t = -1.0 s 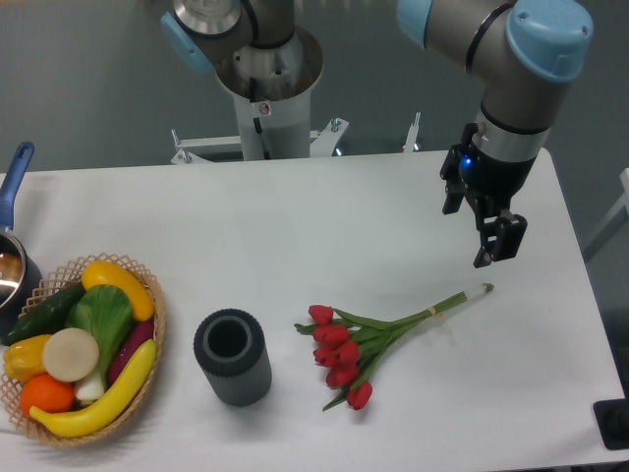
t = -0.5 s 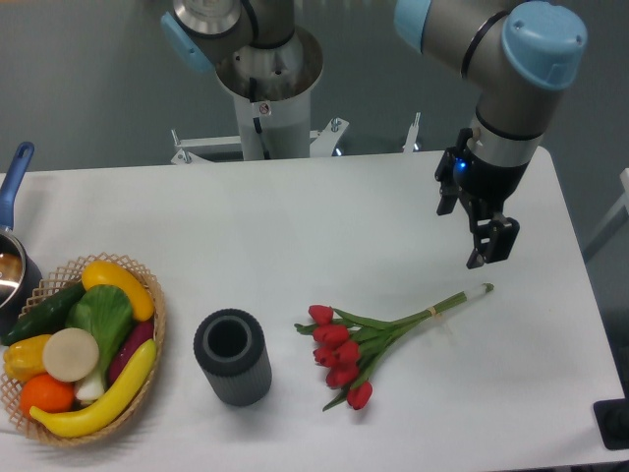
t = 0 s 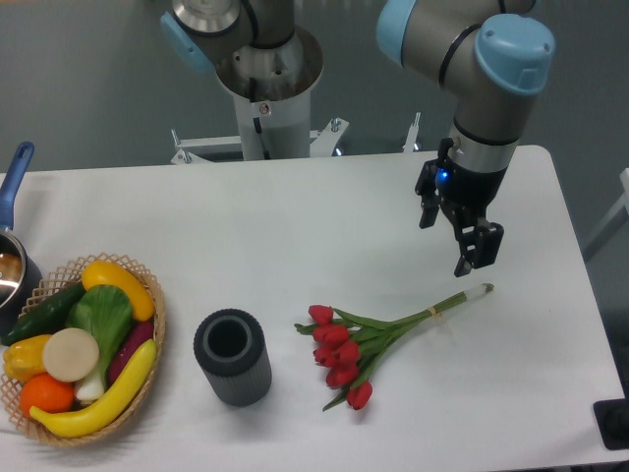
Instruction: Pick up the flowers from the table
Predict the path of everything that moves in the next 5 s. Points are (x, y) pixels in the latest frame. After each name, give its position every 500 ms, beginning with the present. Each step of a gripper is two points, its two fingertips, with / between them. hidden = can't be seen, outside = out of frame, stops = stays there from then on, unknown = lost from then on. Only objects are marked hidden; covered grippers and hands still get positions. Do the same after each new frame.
red tulip bouquet: (375, 339) (375, 339) (375, 339) (375, 339) (375, 339) (375, 339) (375, 339) (378, 344) (379, 349) (383, 354) (358, 351)
gripper: (460, 272)/(428, 228) (443, 280)/(405, 238) (431, 313)/(394, 273) (413, 332)/(379, 291) (418, 339)/(384, 298) (416, 348)/(381, 309) (411, 346)/(387, 319) (404, 339)/(391, 324) (404, 337)/(396, 327) (416, 336)/(406, 327) (397, 342)/(384, 333)

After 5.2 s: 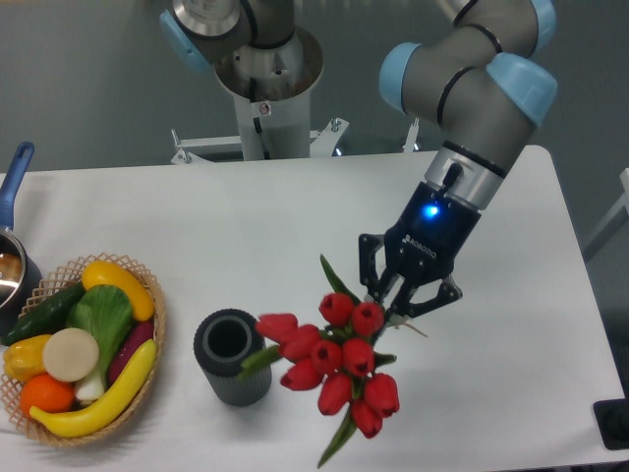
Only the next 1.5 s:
red tulip bouquet: (347, 350) (327, 300) (330, 286) (332, 274)
gripper: (378, 334)/(364, 324) (347, 306)/(332, 294) (352, 292)/(337, 280) (350, 292)/(335, 279)

